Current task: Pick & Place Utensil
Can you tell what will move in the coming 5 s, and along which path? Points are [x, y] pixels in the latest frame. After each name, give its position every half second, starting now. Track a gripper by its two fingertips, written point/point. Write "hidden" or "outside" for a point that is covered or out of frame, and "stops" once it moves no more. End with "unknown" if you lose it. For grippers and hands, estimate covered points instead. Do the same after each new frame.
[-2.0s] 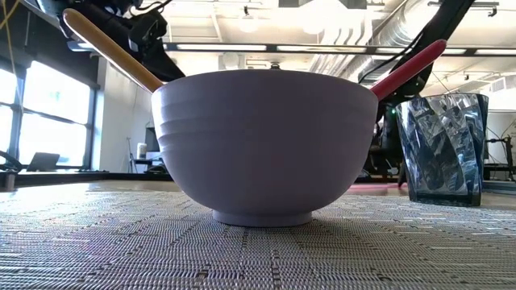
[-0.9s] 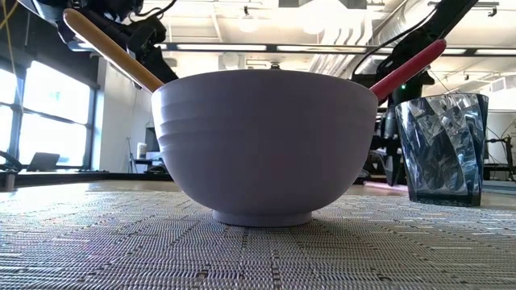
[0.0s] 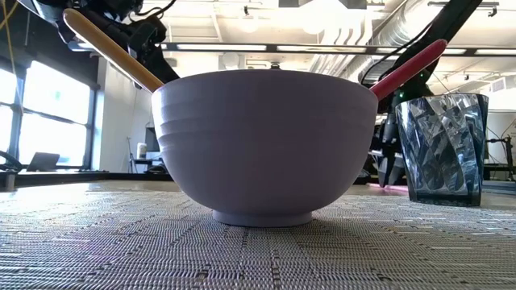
pink straw: [390, 188] [386, 187] [385, 173] [372, 102] [378, 69] [406, 48] [441, 58] [442, 85] [411, 100] [397, 105] [397, 105]
robot's left gripper: [182, 87]/[184, 83] [190, 74]/[191, 71] [195, 63]/[196, 59] [193, 69]/[193, 65] [195, 62]/[194, 56] [198, 56]/[198, 50] [206, 43]/[206, 37] [225, 58]/[226, 53] [227, 51]/[228, 47] stops
robot's right gripper: [386, 191]/[393, 192] [387, 192]/[390, 192] [369, 171]/[369, 171] [348, 79]/[348, 79] [340, 11]/[340, 11] outside outside outside/[419, 3] outside outside outside

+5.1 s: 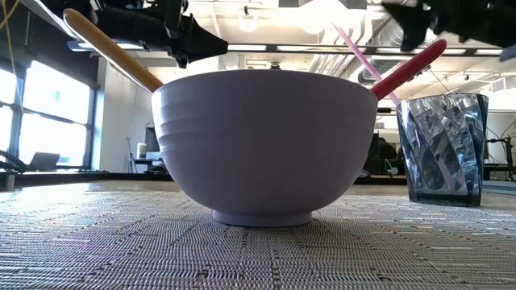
robot's left gripper: [227, 49]/[228, 45] [231, 51]/[232, 47] [232, 57]/[233, 53] [231, 54]/[231, 49] [219, 61]/[220, 57] [204, 74]/[206, 70] [196, 79]/[197, 75] [179, 76]/[180, 72] [168, 69]/[167, 65] [134, 58]/[128, 50] [129, 59]/[122, 54]
robot's right gripper: outside [396, 13]/[390, 21] [406, 34]/[406, 34] [412, 38]/[411, 39] [409, 56]/[409, 56] [409, 70]/[408, 70] stops

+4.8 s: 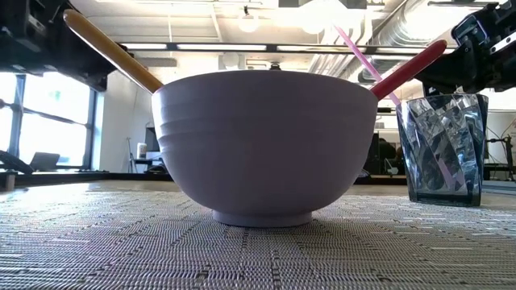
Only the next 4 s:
robot's left gripper: [133, 56]/[127, 49] [124, 63]/[116, 58] [125, 66]/[117, 61] stops

